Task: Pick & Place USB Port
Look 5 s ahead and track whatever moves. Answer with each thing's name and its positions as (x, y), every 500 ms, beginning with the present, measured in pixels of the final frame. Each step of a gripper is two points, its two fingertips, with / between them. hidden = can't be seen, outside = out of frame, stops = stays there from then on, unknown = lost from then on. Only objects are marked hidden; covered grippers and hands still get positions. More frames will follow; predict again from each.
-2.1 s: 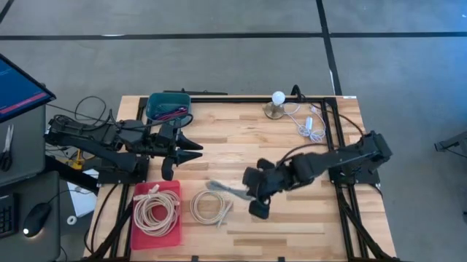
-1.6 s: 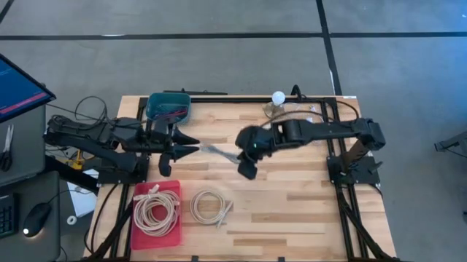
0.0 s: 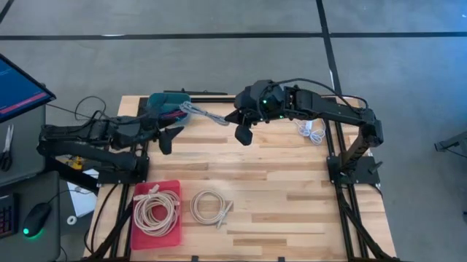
bundled gray USB cable: (204, 114) (205, 115) (207, 116) (206, 118) (205, 120) (205, 120) (203, 113) (185, 105) (170, 106) (167, 110) (166, 114)
robot's left gripper: (178, 120)/(183, 127) (188, 121)/(188, 124) (190, 118)/(189, 122) (190, 114)/(188, 118) (194, 112)/(193, 115) (193, 113)/(193, 113) (191, 108)/(191, 108) (175, 99)/(176, 99) (161, 99)/(162, 99) (160, 115)/(162, 115) (160, 109)/(167, 106)
robot's right gripper: (224, 121)/(224, 121) (225, 121)/(225, 121) (227, 123)/(227, 123) (226, 124)/(226, 124) (226, 126)/(226, 126) (226, 126)/(226, 126) (233, 122)/(234, 118) (255, 112)/(257, 107) (267, 115)/(269, 110) stops

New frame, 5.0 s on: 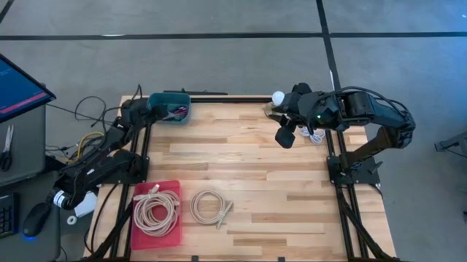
robot's left gripper: (160, 109)/(167, 106) (167, 102)/(171, 100) (179, 118)/(176, 120) (187, 130)/(186, 131) (199, 144)/(199, 144) (198, 164)/(198, 164) (199, 178)/(199, 178) (196, 177)/(196, 177) (200, 174)/(201, 180) (203, 181)/(206, 190) (203, 184)/(206, 192)
robot's right gripper: (269, 116)/(271, 111) (269, 116)/(271, 111) (268, 118)/(270, 112) (267, 117)/(269, 112) (267, 120)/(269, 115) (267, 119)/(269, 114) (266, 119)/(269, 115) (268, 120)/(270, 116) (272, 123)/(275, 118) stops

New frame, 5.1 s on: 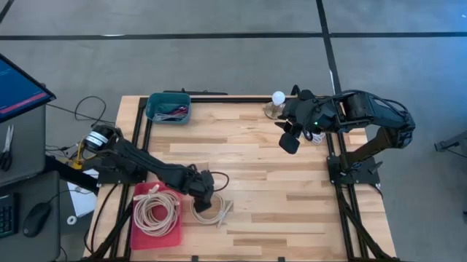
small beige cable coil: (210, 208) (212, 209) (214, 210) (215, 210) (188, 198) (168, 198) (160, 203) (159, 210) stops
large beige cable coil: (156, 212) (156, 212) (156, 212) (156, 212) (156, 212) (156, 212) (156, 212) (157, 214) (158, 216) (157, 222) (156, 225)
robot's left gripper: (203, 185)/(206, 194) (206, 188)/(208, 197) (208, 192)/(209, 196) (209, 193)/(210, 195) (183, 177)/(184, 179) (158, 181)/(158, 182) (150, 186)/(151, 187) (153, 196)/(154, 198) (149, 201)/(152, 207) (159, 209)/(161, 212) (169, 201)/(169, 201)
robot's right gripper: (275, 124)/(277, 119) (275, 124)/(277, 119) (274, 124)/(277, 119) (275, 123)/(277, 118) (275, 123)/(277, 118) (275, 119)/(277, 114) (273, 123)/(275, 118) (273, 124)/(275, 120) (273, 123)/(275, 118) (267, 117)/(269, 112) (267, 117)/(270, 112)

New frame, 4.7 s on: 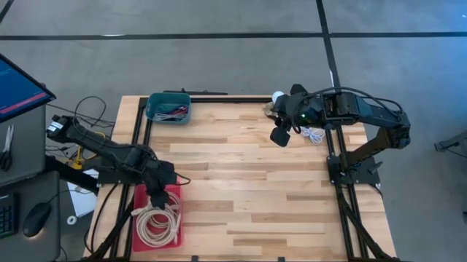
robot's left gripper: (162, 207)/(163, 209) (179, 188)/(179, 188) (189, 149)/(189, 149) (182, 134)/(182, 134) (176, 127)/(176, 127) (177, 125)/(177, 126) (161, 122)/(161, 123) (159, 129)/(158, 129) (155, 132)/(155, 133) (152, 133)/(152, 134) (159, 134)/(159, 135)
robot's right gripper: (267, 117)/(269, 112) (269, 116)/(272, 111) (287, 116)/(288, 111) (289, 132)/(290, 126) (288, 137)/(289, 131) (291, 132)/(292, 126) (300, 126)/(301, 120) (309, 133)/(308, 128) (316, 136)/(315, 131) (325, 139)/(324, 134) (338, 144)/(335, 138)

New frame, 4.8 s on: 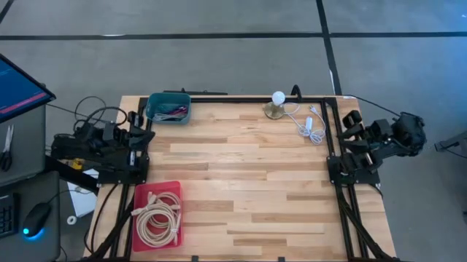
robot's left gripper: (155, 133)/(155, 134) (159, 125)/(159, 125) (170, 131)/(170, 131) (169, 143)/(169, 144) (168, 143)/(168, 144) (164, 141)/(164, 142) (153, 136)/(153, 136) (156, 137)/(156, 137) (162, 140)/(162, 141) (166, 141)/(166, 141) (166, 141)/(166, 141)
robot's right gripper: (336, 142)/(333, 136) (337, 144)/(335, 139) (331, 142)/(329, 137) (321, 141)/(319, 136) (326, 140)/(325, 135) (323, 141)/(321, 136) stops

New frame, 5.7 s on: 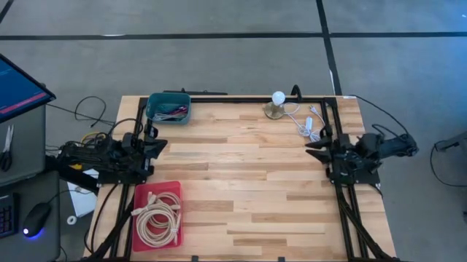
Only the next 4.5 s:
robot's left gripper: (167, 141)/(167, 142) (169, 143)/(169, 143) (171, 144)/(171, 145) (175, 146)/(175, 146) (181, 149)/(181, 149) (184, 152)/(184, 152) stops
robot's right gripper: (306, 150)/(306, 145) (301, 154)/(300, 150) (296, 159)/(295, 154) (295, 160)/(294, 156) (292, 163)/(291, 159) (289, 166)/(289, 162) stops

